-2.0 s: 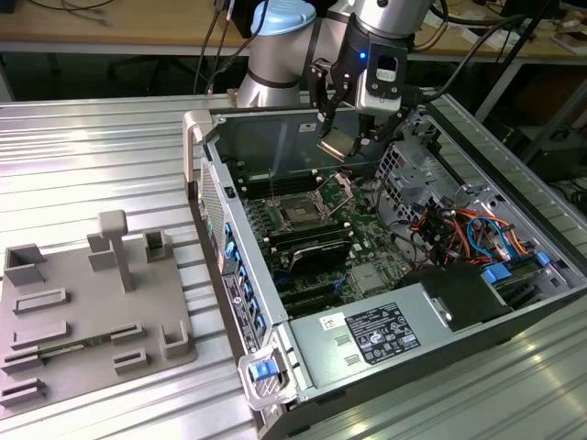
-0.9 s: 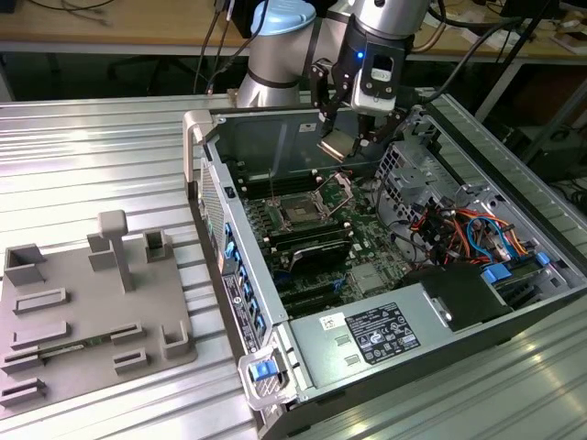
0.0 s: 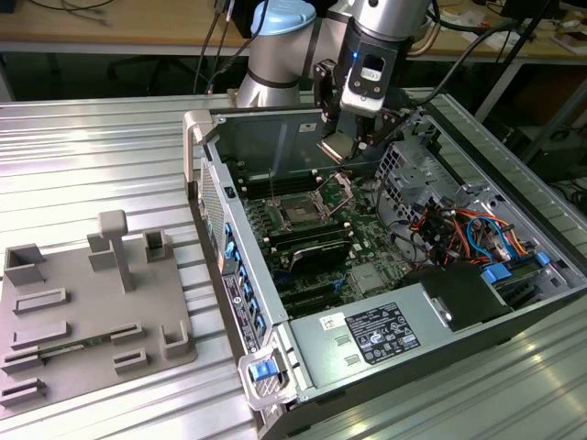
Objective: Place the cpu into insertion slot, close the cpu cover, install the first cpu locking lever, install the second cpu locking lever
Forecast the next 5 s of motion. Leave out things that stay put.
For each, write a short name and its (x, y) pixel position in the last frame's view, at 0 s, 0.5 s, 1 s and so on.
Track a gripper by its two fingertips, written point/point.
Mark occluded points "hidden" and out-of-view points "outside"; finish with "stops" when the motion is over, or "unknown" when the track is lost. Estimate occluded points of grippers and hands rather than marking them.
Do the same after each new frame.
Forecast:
square silver cpu chip: (337, 148) (337, 150) (336, 152) (336, 154) (336, 155) (336, 155) (336, 155) (334, 156) (330, 157) (326, 161) (321, 164)
gripper: (354, 151)/(331, 134) (353, 155)/(332, 136) (352, 158)/(333, 138) (351, 160)/(334, 140) (351, 161)/(334, 140) (351, 161)/(334, 140) (351, 161)/(334, 140) (349, 162)/(333, 142) (344, 164)/(328, 143) (338, 168)/(324, 147) (334, 172)/(322, 151)

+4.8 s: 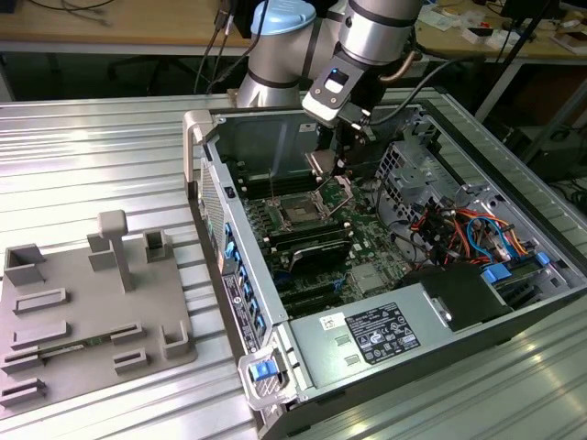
square silver cpu chip: (323, 163) (319, 166) (315, 168) (313, 170) (313, 170) (312, 170) (311, 171) (309, 174) (308, 177) stops
gripper: (337, 169)/(323, 149) (330, 174)/(319, 153) (327, 176)/(316, 155) (325, 178)/(315, 156) (325, 178)/(315, 156) (325, 178)/(315, 157) (324, 178)/(314, 157) (321, 181)/(312, 160) (319, 187)/(310, 166) stops

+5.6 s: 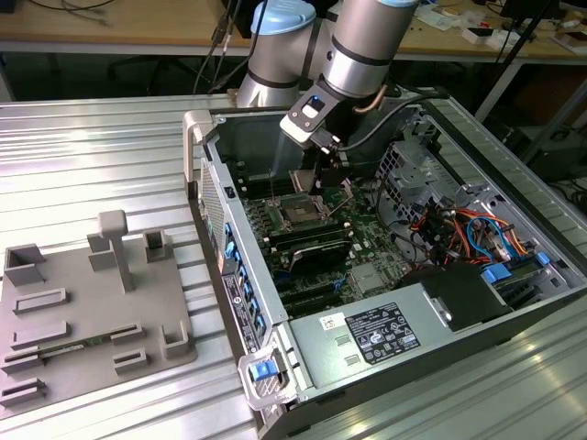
square silver cpu chip: (305, 181) (303, 184) (302, 187) (301, 190) (301, 192) (300, 195) (300, 198) stops
gripper: (317, 188)/(309, 168) (316, 191)/(307, 171) (315, 194)/(306, 174) (315, 197)/(304, 177) (315, 199)/(304, 179) (314, 202)/(303, 182) (314, 204)/(303, 184) (314, 204)/(303, 184) (314, 204)/(303, 184) stops

